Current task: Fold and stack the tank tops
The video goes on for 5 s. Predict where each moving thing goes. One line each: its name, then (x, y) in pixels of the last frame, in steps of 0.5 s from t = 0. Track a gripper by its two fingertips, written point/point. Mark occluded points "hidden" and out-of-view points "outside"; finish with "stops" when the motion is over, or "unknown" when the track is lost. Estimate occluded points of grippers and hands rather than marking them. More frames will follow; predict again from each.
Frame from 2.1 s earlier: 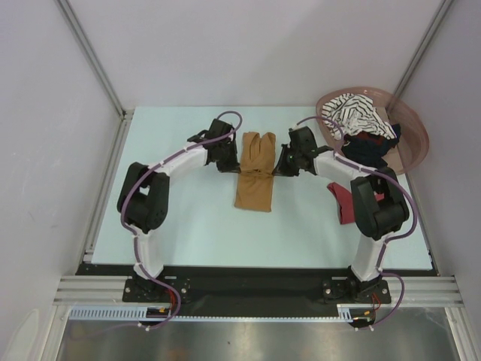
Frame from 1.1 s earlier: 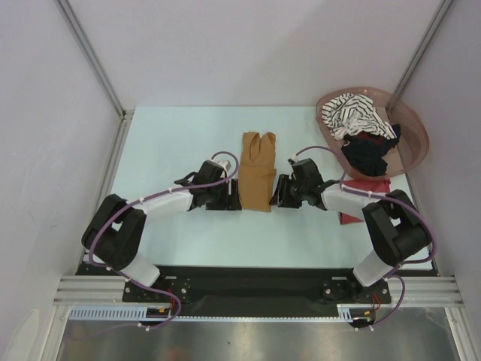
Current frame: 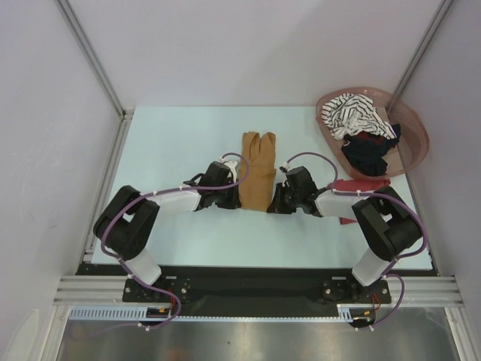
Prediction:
tan tank top: (256, 172) (256, 173) (256, 183) (257, 192) (257, 186) (257, 182) (257, 181) (257, 177) stops
robot's left gripper: (238, 205)/(240, 205) (237, 206)/(237, 206) (234, 218)/(234, 218) (236, 228)/(236, 228) (235, 208)/(235, 208) (236, 184)/(236, 184) (238, 169)/(238, 169) (240, 155)/(240, 155) (237, 157)/(242, 156) (229, 159)/(240, 156) (250, 152)/(258, 149)
robot's right gripper: (269, 210)/(269, 210) (274, 209)/(274, 209) (280, 218)/(280, 218) (280, 226)/(280, 226) (280, 203)/(280, 203) (281, 182)/(281, 182) (279, 166)/(279, 166) (278, 153)/(278, 153) (276, 150)/(280, 151) (277, 159)/(277, 160) (248, 179)/(248, 179)

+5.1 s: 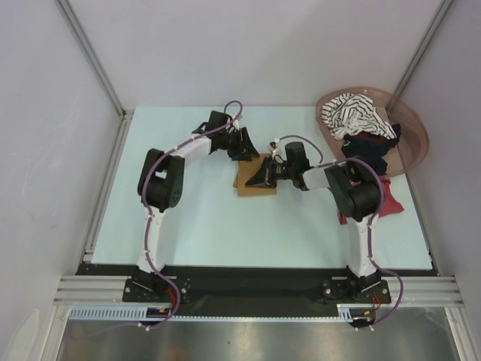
tan tank top: (256, 174) (256, 175) (256, 175) (256, 176) (256, 176) (256, 176) (256, 176) (256, 176) (256, 175) (257, 175) (273, 193)
robot's left gripper: (252, 159)/(259, 156) (253, 156)/(261, 153) (237, 148)/(248, 145) (228, 171)/(240, 168) (227, 170)/(238, 167) (225, 173)/(237, 169) (224, 177)/(241, 173) (231, 178)/(245, 175) (239, 177)/(244, 175) (243, 176)/(243, 176) (261, 194)/(261, 194)
robot's right gripper: (247, 185)/(247, 185) (248, 187)/(248, 187) (246, 182)/(246, 182) (245, 176)/(245, 176) (249, 167)/(249, 167) (247, 157)/(251, 161) (267, 170)/(279, 173) (268, 178)/(279, 181) (268, 176)/(274, 178) (269, 177)/(269, 177) (285, 190)/(285, 190)

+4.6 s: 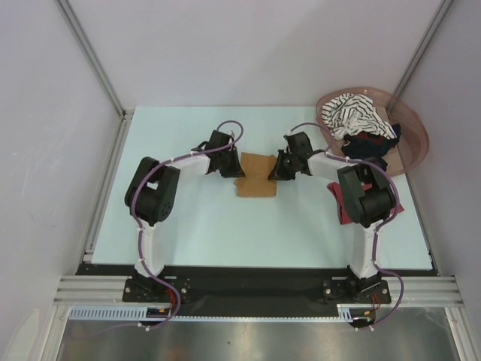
tan tank top: (257, 175) (279, 200) (281, 211) (282, 215) (282, 215) (283, 215) (288, 213) (304, 206) (330, 202) (348, 201) (359, 198)
robot's left gripper: (244, 176)/(244, 176) (265, 198)/(265, 198) (267, 207)/(271, 208) (258, 202)/(275, 204) (268, 201)/(281, 202) (275, 205)/(275, 205) (284, 204)/(284, 204) (302, 193)/(302, 193) (334, 191)/(334, 191) (358, 189)/(358, 189) (365, 186)/(365, 186)
robot's right gripper: (271, 178)/(271, 178) (289, 195)/(289, 195) (294, 223)/(302, 225) (296, 215)/(311, 222) (296, 211)/(304, 215) (299, 213)/(299, 213) (307, 210)/(307, 210) (322, 206)/(322, 206) (345, 205)/(345, 205) (364, 203)/(364, 203) (368, 202)/(368, 202)

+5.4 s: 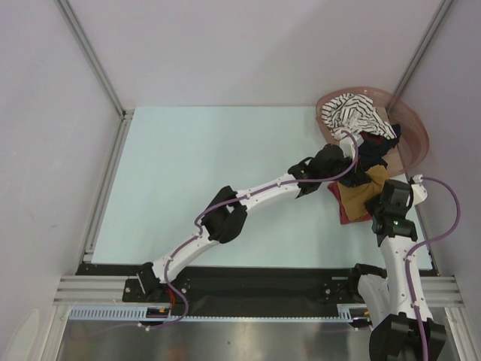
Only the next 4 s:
robot's left gripper: (370, 180)/(370, 180) (369, 183)/(369, 183) (364, 178)/(379, 185) (341, 161)/(359, 167) (318, 156)/(335, 164) (296, 158)/(314, 166) (260, 173)/(280, 180) (207, 181)/(232, 182) (187, 202)/(211, 201)
robot's right gripper: (372, 202)/(372, 202) (370, 206)/(370, 206) (377, 211)/(377, 212) (373, 203)/(382, 218) (391, 201)/(394, 206) (370, 199)/(370, 199) (377, 193)/(380, 198) (307, 178)/(328, 183) (284, 203)/(305, 200)

